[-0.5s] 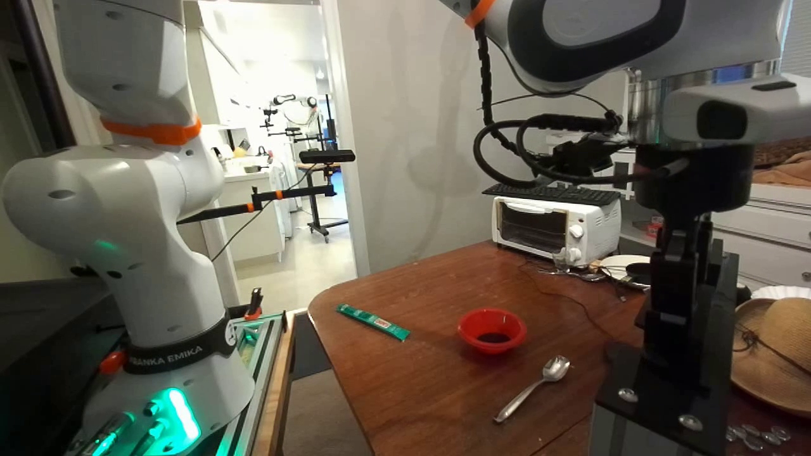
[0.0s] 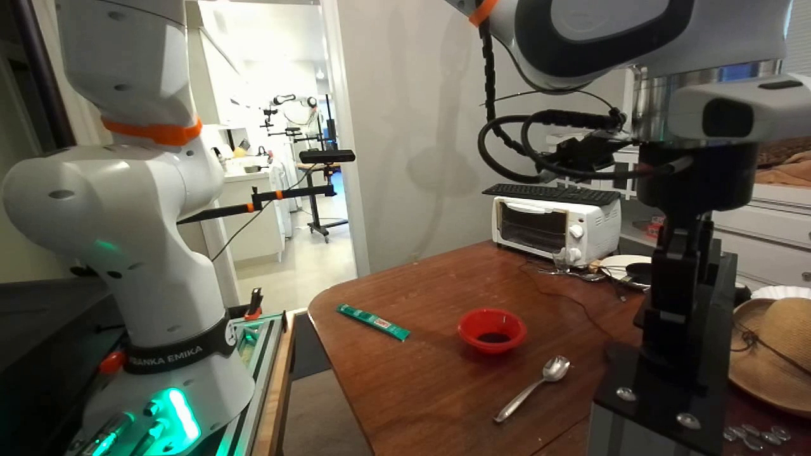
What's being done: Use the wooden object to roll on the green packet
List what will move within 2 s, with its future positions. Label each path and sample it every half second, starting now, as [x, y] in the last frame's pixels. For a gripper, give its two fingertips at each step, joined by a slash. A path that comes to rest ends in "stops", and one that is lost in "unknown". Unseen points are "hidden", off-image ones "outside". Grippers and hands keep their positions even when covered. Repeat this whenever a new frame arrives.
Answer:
gripper: [674, 342]/[679, 319] [668, 335]/[677, 300] [675, 313]/[689, 273] [644, 280]/[664, 244] [562, 293]/[565, 262]

